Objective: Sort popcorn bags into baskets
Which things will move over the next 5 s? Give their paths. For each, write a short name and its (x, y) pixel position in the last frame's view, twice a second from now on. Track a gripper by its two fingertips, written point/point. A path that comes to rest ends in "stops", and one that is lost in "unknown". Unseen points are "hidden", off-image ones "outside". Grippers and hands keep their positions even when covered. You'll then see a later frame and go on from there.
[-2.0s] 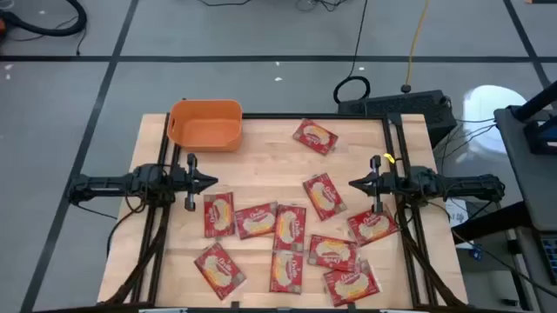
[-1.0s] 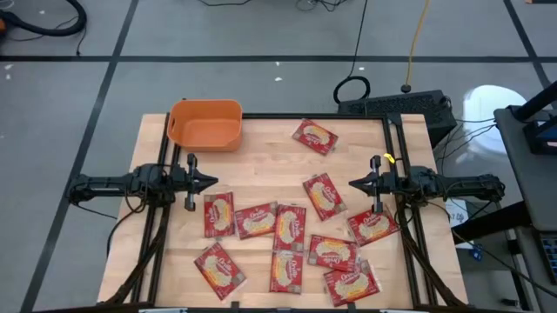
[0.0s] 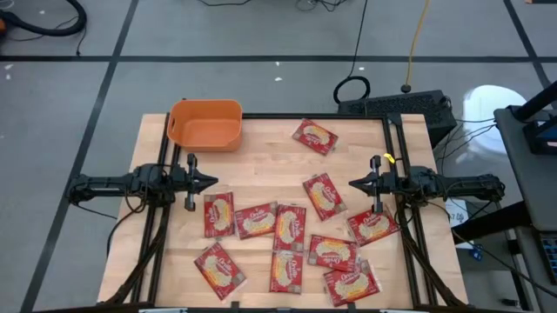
robot's left gripper: (218, 180)/(218, 182) (218, 180)/(218, 182) (218, 180)/(218, 182) (218, 180)/(218, 182) (218, 180)/(218, 182) (218, 180)/(218, 182) (218, 180)/(218, 182) (217, 181)/(217, 183) (211, 176)/(211, 178) (207, 175)/(207, 177) (205, 189)/(205, 191)

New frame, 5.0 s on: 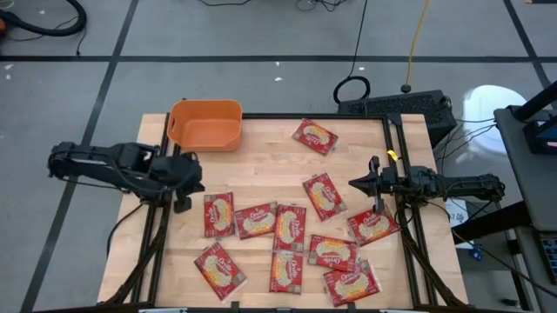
red popcorn bag: (218, 215) (218, 215) (218, 215) (218, 215) (218, 215) (218, 215) (220, 210) (220, 205) (220, 201) (227, 196) (234, 189)
red popcorn bag: (219, 270) (219, 270) (219, 270) (219, 270) (219, 270) (219, 270) (216, 264) (214, 260) (212, 256) stops
robot's left gripper: (205, 189)/(205, 191) (207, 195)/(207, 197) (207, 199)/(207, 200) (203, 220)/(203, 222) (206, 228)/(214, 239) (200, 232)/(210, 243) (203, 227)/(208, 232) (204, 220)/(207, 223) (197, 215)/(206, 223) (207, 216)/(208, 217) (209, 188)/(209, 188)
robot's right gripper: (348, 184)/(348, 184) (348, 170)/(348, 170) (335, 169)/(335, 169) (320, 186)/(320, 186) (313, 187)/(313, 187) (311, 187)/(311, 187) (310, 186)/(310, 186) (311, 187)/(311, 187) (311, 189)/(311, 189) (310, 188)/(310, 188) (292, 180)/(292, 180)

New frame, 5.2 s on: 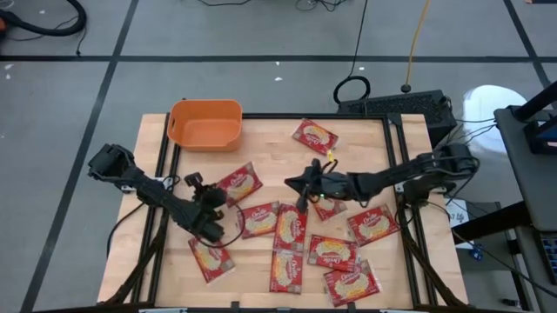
red popcorn bag: (238, 185) (241, 184) (244, 182) (244, 181) (245, 182) (245, 184) (246, 187) stops
robot's left gripper: (215, 183)/(216, 183) (225, 178)/(225, 178) (229, 177)/(229, 177) (229, 175)/(229, 175) (230, 174)/(230, 174) (233, 175)/(233, 175) (232, 174)/(233, 176) (223, 166)/(231, 179) (222, 176)/(227, 191) (250, 176)/(254, 192) (254, 180)/(256, 192)
robot's right gripper: (284, 181)/(285, 180) (273, 183)/(276, 174) (265, 178)/(269, 166) (263, 170)/(265, 157) (263, 173)/(264, 164) (266, 179)/(265, 174) (266, 182)/(266, 182) (266, 179)/(266, 179) (268, 181)/(268, 181) stops

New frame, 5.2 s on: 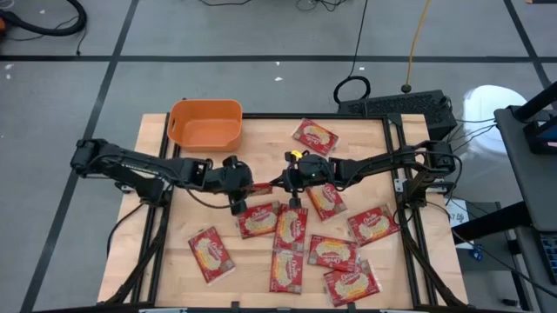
red popcorn bag: (250, 190) (251, 189) (245, 181) (224, 158) (203, 136) (187, 119) (189, 128) (198, 134) (202, 136) stops
robot's left gripper: (253, 182)/(255, 190) (253, 183)/(253, 184) (243, 175)/(243, 175) (206, 136)/(207, 136) (184, 115)/(185, 115) (184, 116)/(185, 117) (183, 114)/(184, 114) (184, 117)/(187, 117) (190, 122)/(198, 123) (224, 129)/(230, 133) (235, 148)/(239, 154)
robot's right gripper: (269, 184)/(269, 184) (269, 183)/(269, 183) (287, 162)/(291, 153) (305, 200)/(307, 191) (313, 210)/(316, 200) (313, 209)/(316, 199) (312, 202)/(315, 192) (311, 201)/(314, 192) (311, 201)/(314, 191) (311, 189)/(315, 181) (313, 194)/(317, 186)

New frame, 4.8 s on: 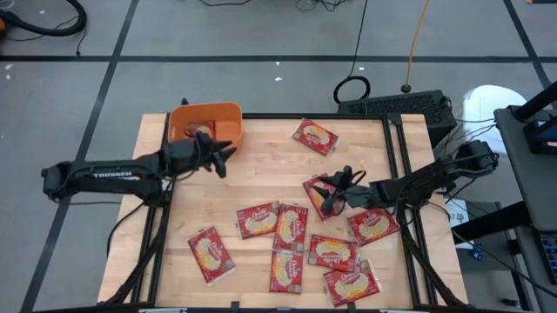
red popcorn bag: (325, 197) (325, 197) (325, 197) (322, 194) (318, 193) (310, 189) (304, 200) (303, 210) (306, 208) stops
robot's left gripper: (233, 143)/(237, 149) (238, 157)/(241, 164) (244, 164)/(247, 171) (252, 163)/(255, 171) (254, 162)/(256, 169) (254, 162)/(256, 169) (252, 159)/(256, 165) (258, 168)/(260, 176) (259, 181)/(260, 191) (258, 179)/(260, 189) (258, 176)/(261, 186)
robot's right gripper: (312, 186)/(317, 179) (319, 212)/(322, 204) (341, 214)/(346, 206) (339, 213)/(344, 206) (338, 205)/(339, 205) (324, 198)/(324, 198) (315, 205)/(315, 205) (312, 221)/(312, 221) (322, 223)/(322, 223) (328, 225)/(331, 220) (321, 206)/(325, 203)

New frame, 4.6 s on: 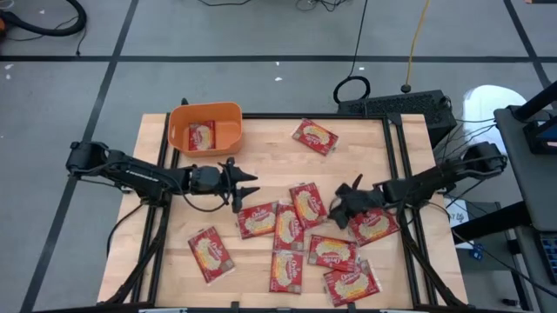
red popcorn bag: (308, 205) (307, 206) (302, 207) (302, 207) (303, 207) (302, 206) (300, 200) (290, 196) (279, 194) (276, 200) (281, 213)
robot's left gripper: (258, 179)/(260, 188) (258, 176)/(261, 185) (258, 174)/(260, 184) (257, 169)/(260, 178) (255, 171)/(259, 180) (256, 170)/(259, 179) (256, 170)/(259, 179) (261, 185)/(261, 196) (260, 177)/(262, 193) (263, 184)/(261, 196) (272, 192)/(265, 205)
robot's right gripper: (326, 216)/(330, 212) (318, 206)/(322, 203) (312, 198)/(313, 198) (305, 196)/(305, 196) (311, 228)/(311, 218) (319, 228)/(318, 217) (313, 214)/(313, 213) (298, 193)/(298, 193) (280, 175)/(280, 175) (277, 189)/(277, 189) (280, 205)/(280, 205)

